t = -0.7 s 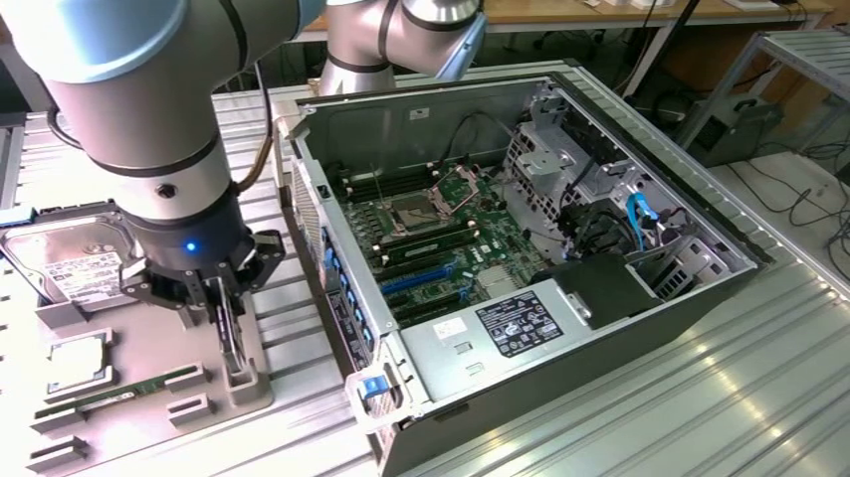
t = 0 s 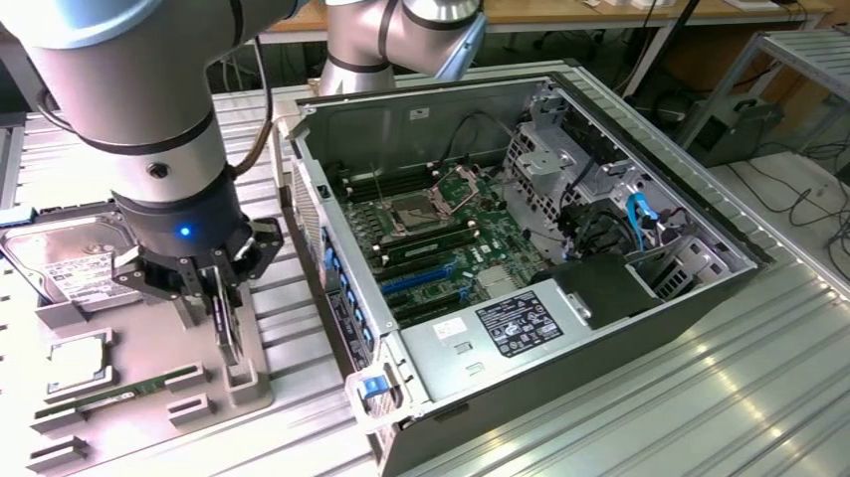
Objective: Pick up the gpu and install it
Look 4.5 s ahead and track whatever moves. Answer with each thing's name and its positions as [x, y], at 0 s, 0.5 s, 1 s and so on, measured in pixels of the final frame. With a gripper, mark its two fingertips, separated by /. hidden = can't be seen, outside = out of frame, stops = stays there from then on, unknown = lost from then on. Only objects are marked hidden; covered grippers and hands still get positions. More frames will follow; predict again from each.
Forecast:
GPU card: [223, 318] [221, 314] [220, 310] [218, 307] [217, 305] [215, 301] [213, 296] [212, 291] [210, 286] [209, 284]
gripper: [235, 303]/[216, 308] [233, 298]/[214, 303] [232, 295]/[213, 300] [231, 292]/[212, 298] [230, 289]/[211, 295] [229, 286]/[209, 291] [228, 282]/[208, 287] [227, 278]/[206, 283] [225, 273]/[204, 278] [224, 269]/[202, 274]

